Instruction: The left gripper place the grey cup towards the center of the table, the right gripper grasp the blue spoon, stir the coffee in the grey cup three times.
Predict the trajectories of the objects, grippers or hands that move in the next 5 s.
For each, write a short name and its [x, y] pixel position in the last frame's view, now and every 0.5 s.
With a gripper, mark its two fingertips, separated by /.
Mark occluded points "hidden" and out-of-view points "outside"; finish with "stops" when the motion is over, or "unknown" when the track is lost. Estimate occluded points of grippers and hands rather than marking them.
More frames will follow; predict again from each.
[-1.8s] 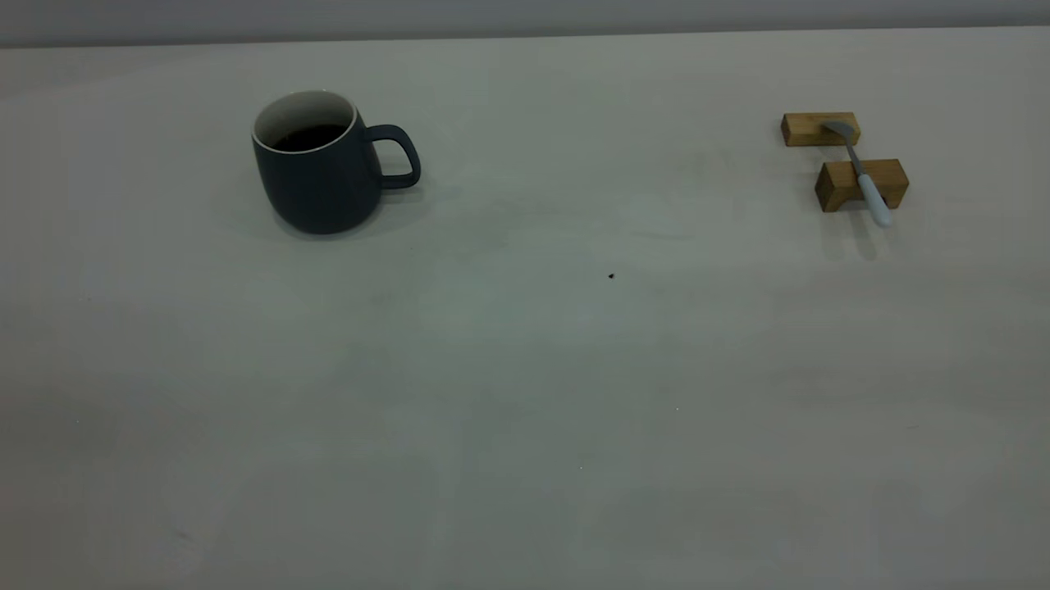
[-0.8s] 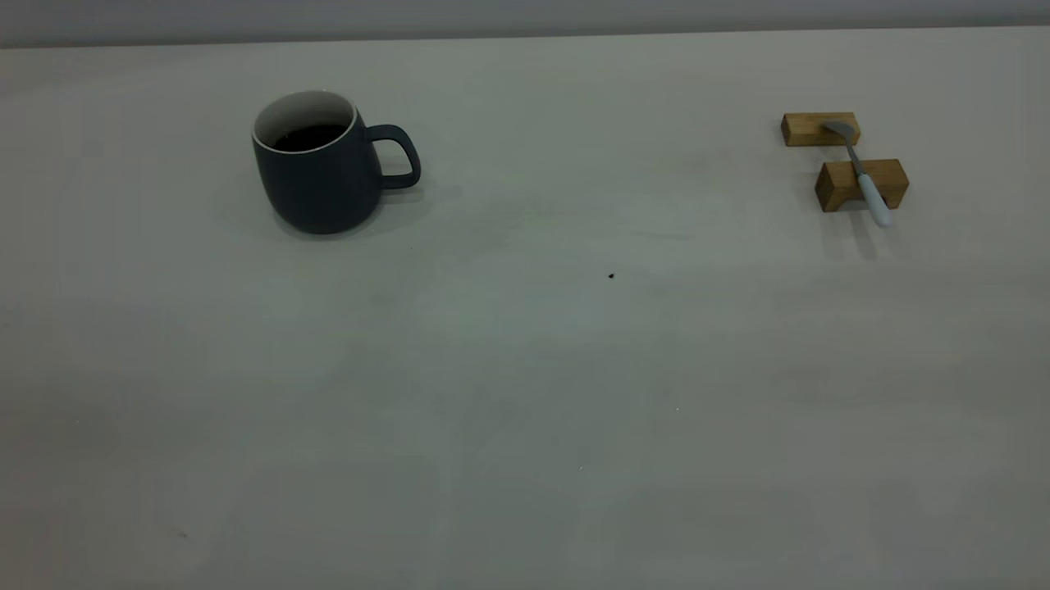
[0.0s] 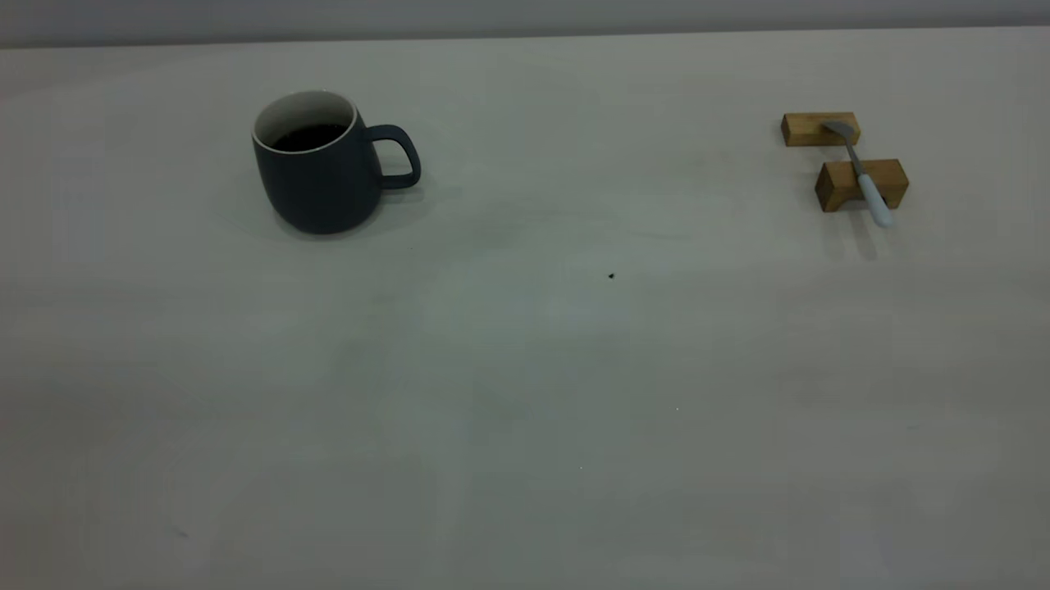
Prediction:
dark grey cup of coffee: [325, 162] [325, 162] [325, 162] [325, 162] [325, 162] [337, 161] [436, 169] [536, 178] [595, 184] [604, 187] [604, 187]
robot's left gripper: outside outside outside/[12, 98] [84, 88]/[113, 128] [165, 119]/[164, 172] [266, 119]/[259, 171] [352, 144]/[338, 196] [471, 149]/[459, 204] [540, 159]/[533, 217] [357, 30]/[368, 78] outside

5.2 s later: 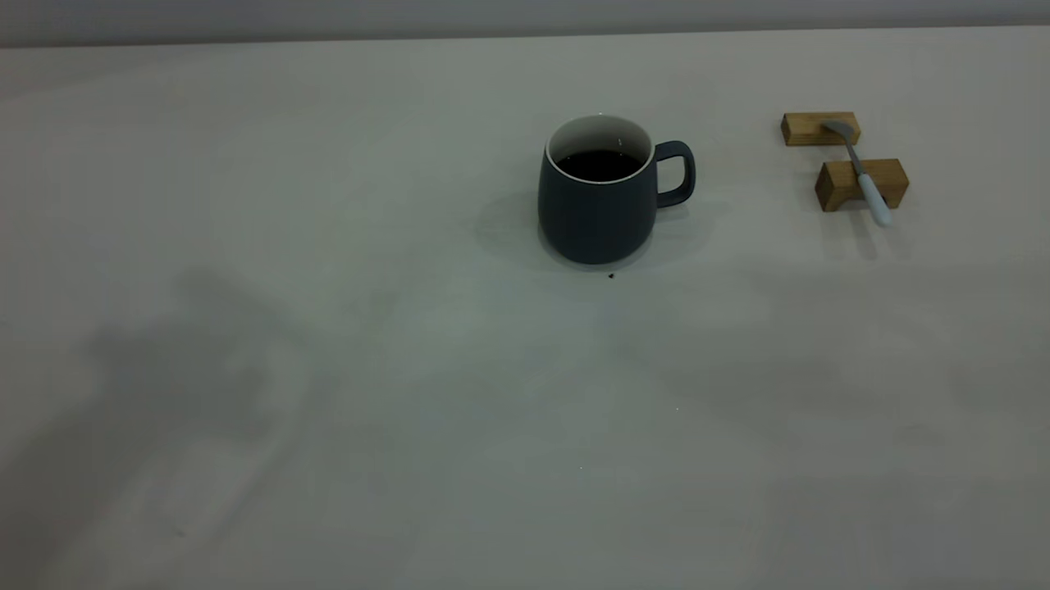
robot's right gripper: outside outside outside outside outside outside outside outside outside [1006, 84]/outside [864, 154]/[936, 154]

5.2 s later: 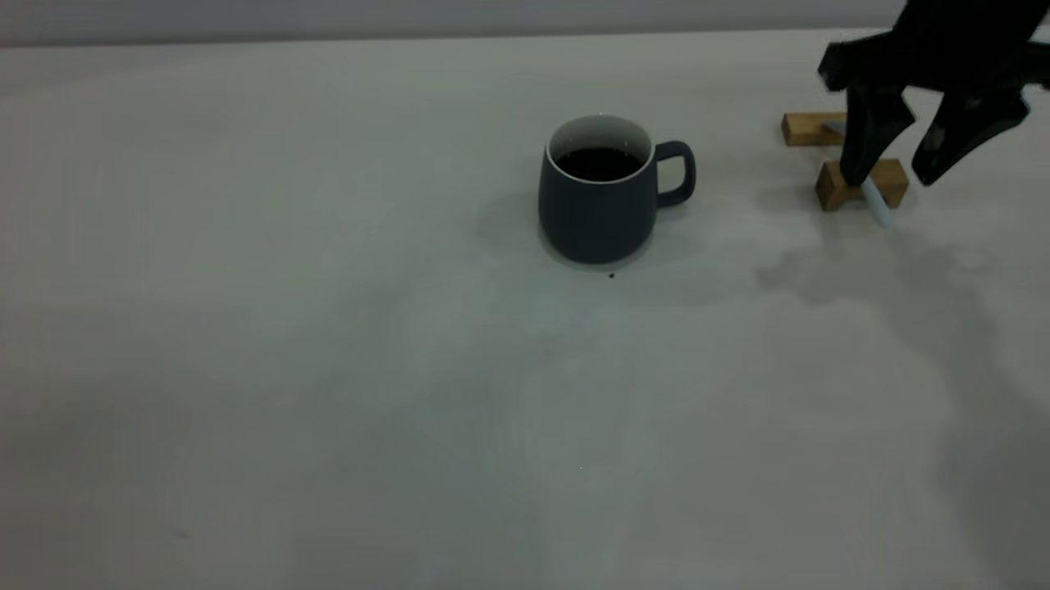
blue-handled spoon: [860, 172] [860, 172] [860, 172] [822, 148] [737, 95] [652, 41] [623, 31] [603, 27] [583, 65] [563, 110] [567, 125]
robot's right gripper: [850, 178]/[920, 175] [829, 203]/[898, 192] [841, 224]/[909, 216] [848, 232]/[893, 226] [895, 178]/[909, 176] [647, 101]/[660, 111] outside/[540, 3] outside [518, 49]/[518, 59] [504, 83]/[503, 93] [548, 78]/[545, 87]

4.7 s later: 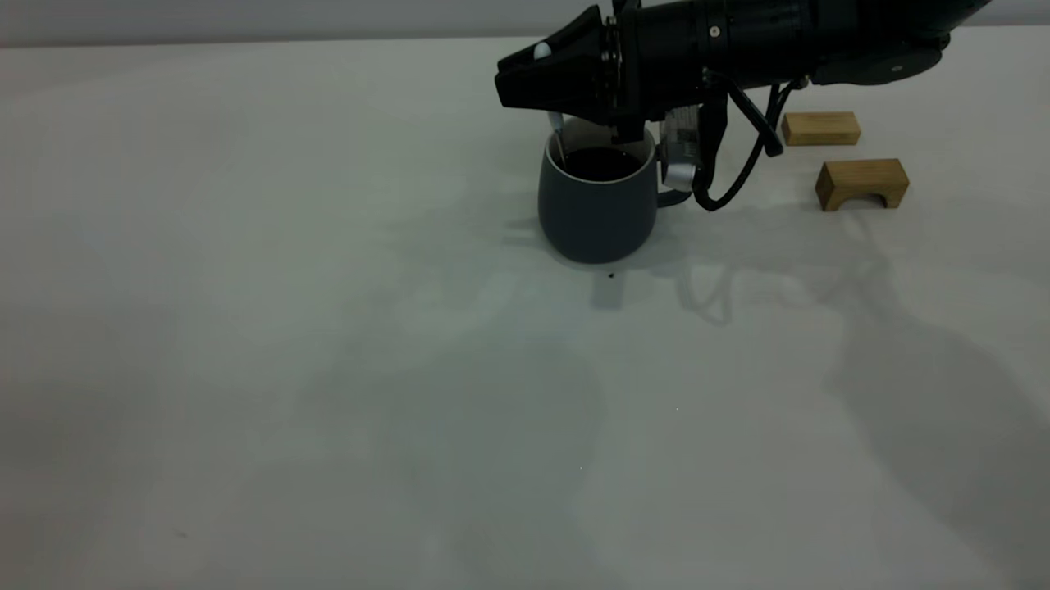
blue-handled spoon: [556, 126] [573, 124] [589, 122] [613, 123] [585, 129] [583, 124] [598, 123] [597, 127] [596, 130] [592, 152] [589, 172]
robot's right gripper: [503, 77]/[501, 86] [564, 81]/[562, 91] [517, 79]/[516, 90] [567, 68]/[566, 79] [548, 117]/[551, 130] [536, 78]/[533, 89] [577, 101]/[579, 114] [523, 108]/[525, 121] [540, 79]/[539, 90] [541, 94]/[548, 147] [615, 120]/[673, 168]

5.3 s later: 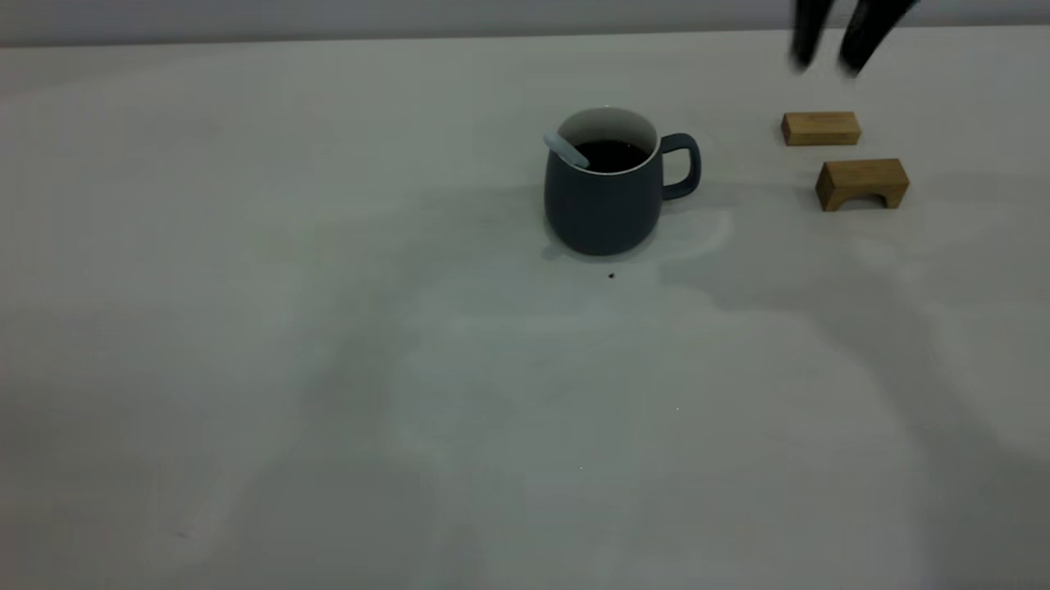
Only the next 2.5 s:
robot's right gripper: [798, 51]/[843, 57] outside outside outside outside outside

